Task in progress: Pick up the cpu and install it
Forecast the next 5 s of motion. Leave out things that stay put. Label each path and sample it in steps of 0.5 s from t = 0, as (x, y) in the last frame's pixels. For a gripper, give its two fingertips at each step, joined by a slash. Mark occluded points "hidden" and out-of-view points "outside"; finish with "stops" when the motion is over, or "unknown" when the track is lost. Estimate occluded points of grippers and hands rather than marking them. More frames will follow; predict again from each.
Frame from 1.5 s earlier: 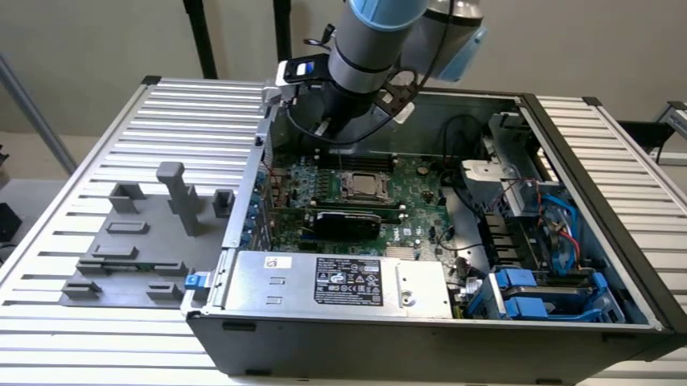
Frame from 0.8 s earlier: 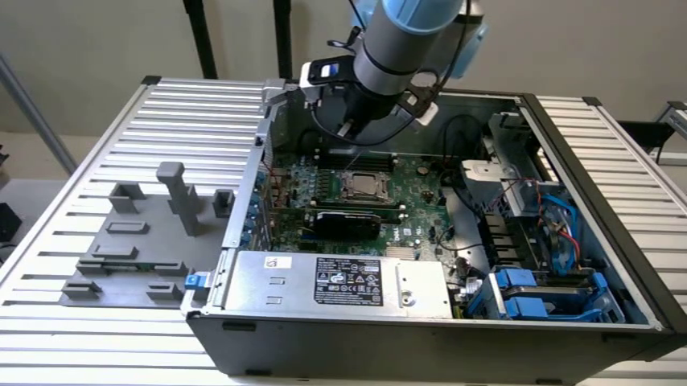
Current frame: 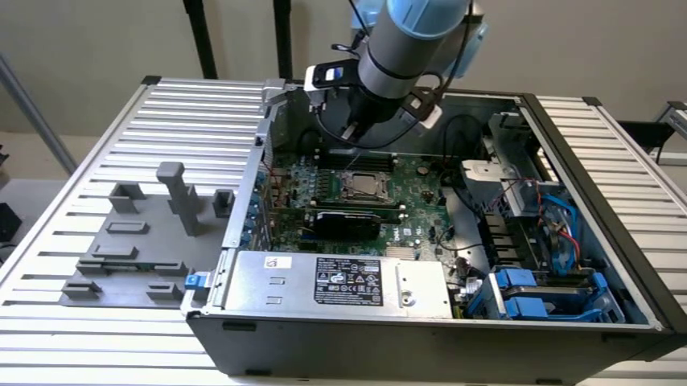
gripper: (350, 144)/(350, 144) (349, 149)/(349, 148) (346, 152)/(346, 152) (345, 155)/(345, 155) (346, 158)/(346, 157) (346, 161)/(346, 161) (346, 163)/(346, 163) (346, 163)/(346, 163) (347, 165)/(347, 164) (351, 165)/(351, 165) (355, 166)/(355, 165)

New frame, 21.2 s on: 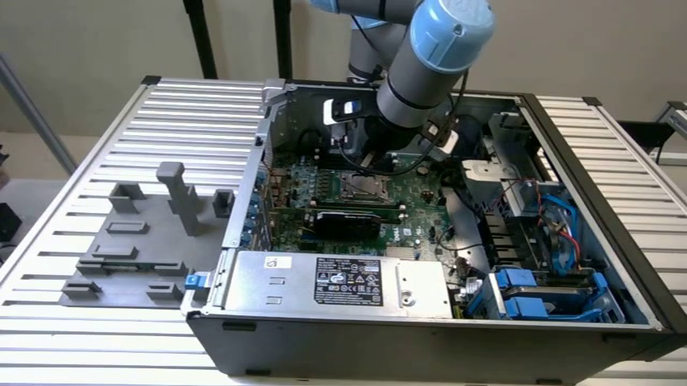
metal CPU socket lever: (379, 190) (379, 190) (379, 190) (379, 190) (375, 191) (371, 193) (367, 194) (367, 194) (366, 196) stops
gripper: (362, 171)/(363, 171) (361, 174)/(361, 174) (362, 175)/(362, 174) (362, 178)/(363, 178) (358, 183)/(358, 182) (348, 184)/(349, 184) (342, 184)/(342, 184) (341, 184)/(342, 183) (341, 188)/(341, 188) (340, 191)/(341, 191) (339, 194)/(339, 193)

